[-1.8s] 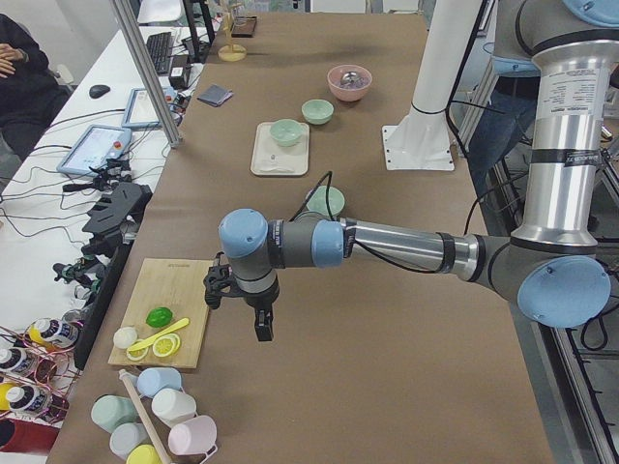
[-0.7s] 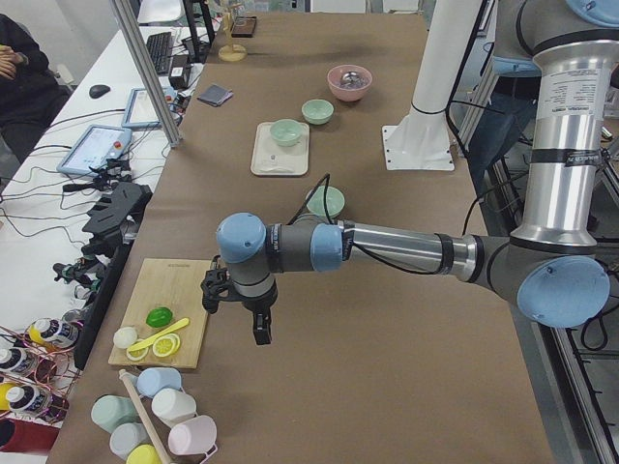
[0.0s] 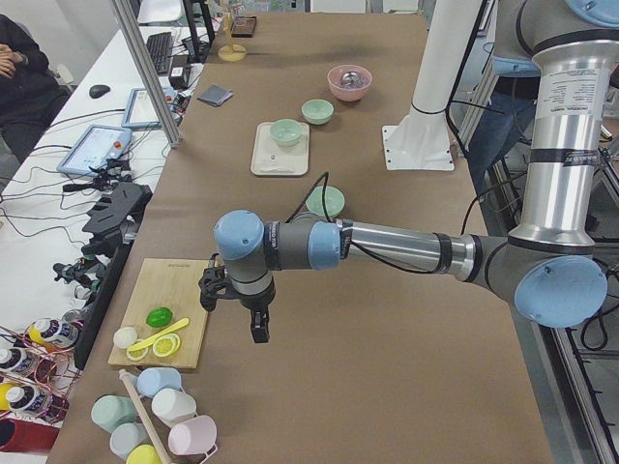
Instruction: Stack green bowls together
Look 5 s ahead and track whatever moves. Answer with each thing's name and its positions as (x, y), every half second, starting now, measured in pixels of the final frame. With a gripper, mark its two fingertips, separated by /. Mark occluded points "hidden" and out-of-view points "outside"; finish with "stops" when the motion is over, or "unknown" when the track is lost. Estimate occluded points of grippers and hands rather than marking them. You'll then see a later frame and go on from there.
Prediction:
robot's left gripper: (265, 337)/(265, 302) (263, 334)/(264, 299) (259, 333)/(262, 298) (253, 327)/(257, 292) (248, 329)/(251, 295) (244, 297)/(250, 267) (263, 239)/(267, 214) (287, 215)/(289, 191) (306, 219)/(308, 197) (322, 221)/(324, 201) (327, 218)/(328, 208)
robot's right gripper: (296, 7)/outside (296, 7)/outside (296, 7)/outside (295, 7)/outside (296, 8)/(298, 0) (296, 10)/(298, 3) (296, 15)/(297, 8) (296, 18)/(297, 12) stops

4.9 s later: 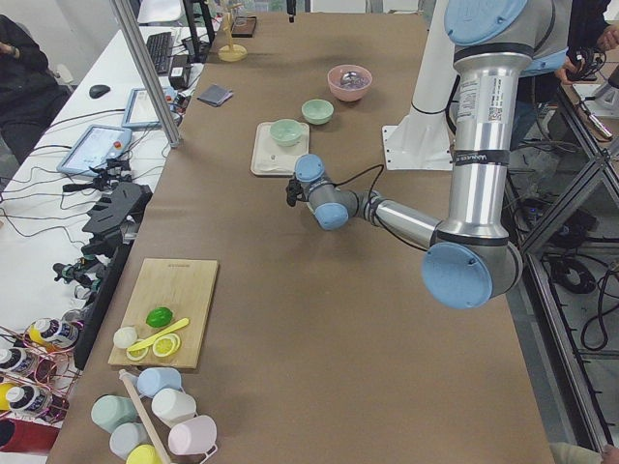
light green bowl: (325, 202) (325, 196) (326, 191) (321, 181) (299, 159) (294, 157) (290, 157) (287, 158) stops
robot's left gripper: (327, 217)/(328, 208) (325, 219)/(326, 210) (324, 216)/(325, 213) (317, 202)/(317, 201) (297, 182)/(297, 181) (291, 178)/(291, 177) (289, 180)/(289, 179) (287, 181)/(286, 180) stops
robot's right gripper: (293, 22)/(295, 15) (294, 22)/(296, 16) (294, 23)/(296, 16) (293, 29)/(292, 23) (301, 56)/(294, 51) (303, 79)/(292, 76) (308, 95)/(295, 91) (309, 102)/(297, 98) (305, 104)/(302, 102) (305, 104)/(305, 104) (301, 101)/(300, 100)

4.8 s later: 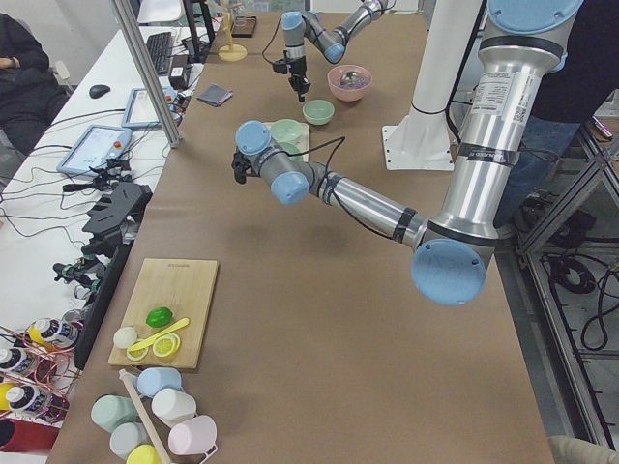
light green bowl: (283, 158) (283, 158) (283, 159) (283, 158) (283, 156) (284, 146) (285, 136) (285, 130) hidden hidden hidden
light green bowl: (318, 112) (318, 112) (318, 112) (314, 104) (309, 96) (299, 82) (288, 68) (282, 60) (282, 60) (281, 62) (280, 65)
robot's left gripper: (284, 183)/(284, 181) (284, 182)/(284, 181) (284, 184)/(284, 183) (284, 184)/(284, 183) (282, 180)/(281, 179) (276, 149)/(276, 148) (282, 133)/(282, 132) (289, 135)/(289, 134) (288, 135)/(288, 134) (287, 135)/(287, 134) (279, 140)/(278, 124)
robot's right gripper: (302, 102)/(302, 102) (306, 102)/(297, 98) (316, 111)/(305, 106) (308, 108)/(306, 108) (302, 91)/(301, 91) (291, 70)/(291, 69) (283, 56)/(282, 56) stops

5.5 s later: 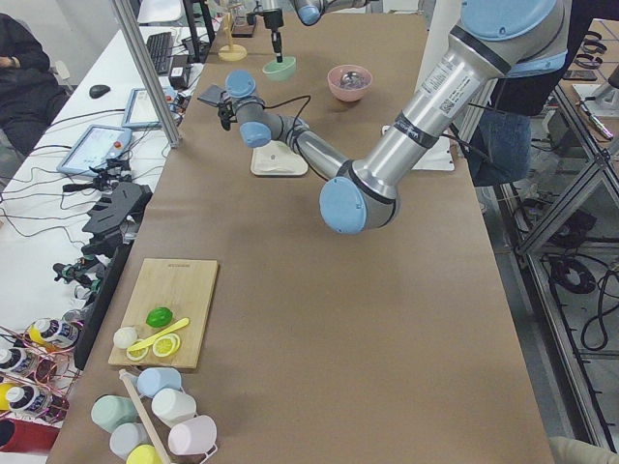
light green bowl: (280, 69) (280, 90) (281, 106) (282, 111) (283, 115) (284, 119) stops
robot's left gripper: (261, 142)/(257, 119) (247, 150)/(243, 125) (245, 153)/(241, 128) (245, 155)/(241, 129) (245, 156)/(241, 130) (245, 156)/(241, 130) (245, 156)/(241, 130) (236, 160)/(232, 134) (207, 197)/(206, 169) (179, 245)/(186, 215) (201, 292)/(209, 259)
robot's right gripper: (281, 62)/(281, 62) (281, 83)/(281, 83) (286, 102)/(286, 102) (290, 109)/(290, 109) (287, 109)/(287, 109) (285, 110)/(285, 109) (282, 110)/(285, 106) (270, 84)/(275, 81) (253, 50)/(260, 45) (260, 29)/(260, 16) (282, 16)/(283, 5)

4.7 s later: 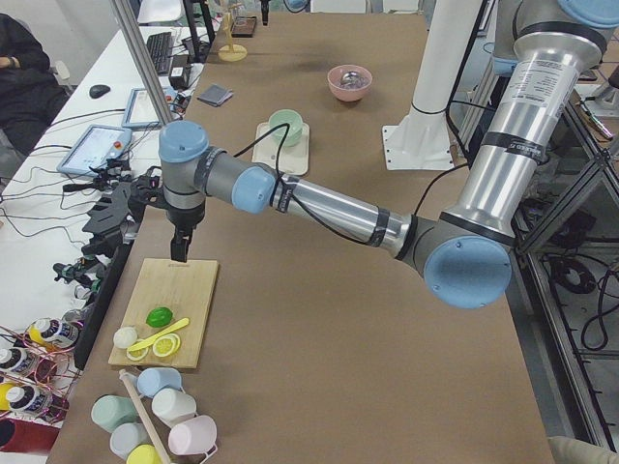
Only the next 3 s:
robot's left gripper: (182, 261)/(191, 230) (212, 306)/(219, 272) (255, 347)/(256, 311) (260, 347)/(259, 311) (256, 340)/(256, 304) stops
robot's right gripper: (267, 24)/(267, 10) (290, 13)/(291, 3) (304, 10)/(306, 2) (304, 6)/outside (297, 5)/outside stops

